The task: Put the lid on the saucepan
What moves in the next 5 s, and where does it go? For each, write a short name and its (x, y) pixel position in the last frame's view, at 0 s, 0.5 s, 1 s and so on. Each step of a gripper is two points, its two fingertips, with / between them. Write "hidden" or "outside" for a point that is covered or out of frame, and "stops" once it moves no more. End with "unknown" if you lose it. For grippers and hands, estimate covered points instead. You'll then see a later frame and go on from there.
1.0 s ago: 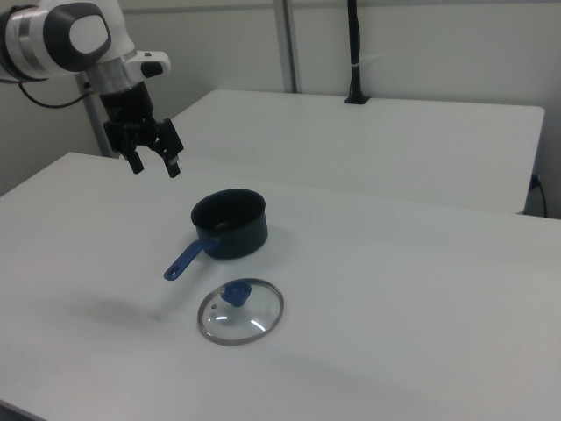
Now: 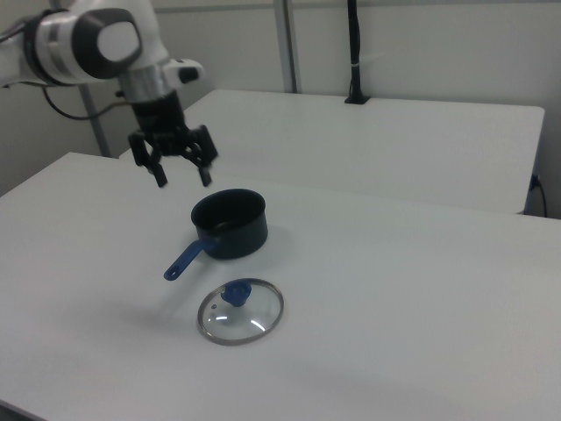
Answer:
glass lid with blue knob: (240, 310) (240, 310) (240, 310) (240, 311) (241, 311) (251, 263) (248, 233) (237, 214) (226, 197) (225, 201) (224, 205)
gripper: (206, 184)/(166, 185) (237, 248)/(191, 251) (254, 289)/(210, 291) (259, 295)/(219, 291) (257, 301)/(224, 297) (259, 270)/(233, 266) (268, 207)/(244, 201) (236, 194)/(216, 187) (233, 192)/(213, 185) (231, 197)/(210, 190) (236, 196)/(205, 186)

